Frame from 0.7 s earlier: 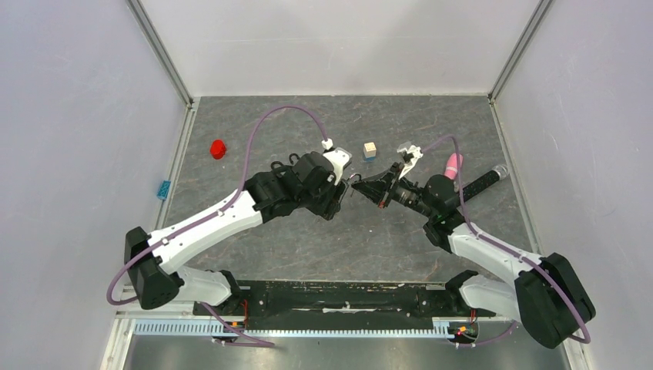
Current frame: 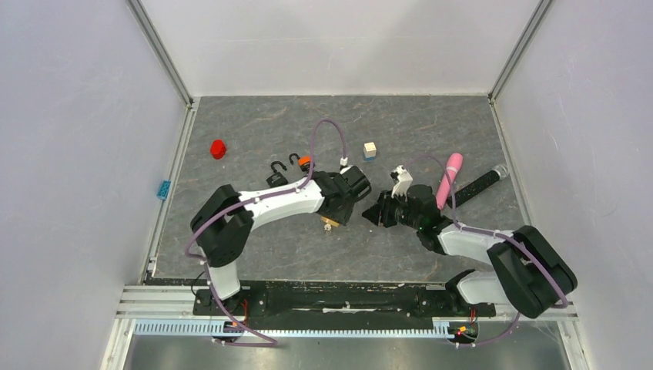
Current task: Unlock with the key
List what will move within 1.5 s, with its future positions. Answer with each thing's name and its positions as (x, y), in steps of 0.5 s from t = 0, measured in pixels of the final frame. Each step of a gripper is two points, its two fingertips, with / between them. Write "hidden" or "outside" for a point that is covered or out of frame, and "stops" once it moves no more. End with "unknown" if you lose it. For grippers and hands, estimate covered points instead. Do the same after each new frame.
brass padlock: (334, 215) (326, 199) (316, 189) (310, 189)
small silver key with ring: (328, 227) (320, 212) (311, 204) (305, 206)
robot's left gripper: (324, 212)/(339, 219) (316, 196)/(332, 200) (305, 188)/(322, 191) (264, 161)/(296, 159)
robot's right gripper: (363, 213)/(368, 212) (368, 216)/(381, 213) (388, 199)/(415, 194) (437, 182)/(471, 186)

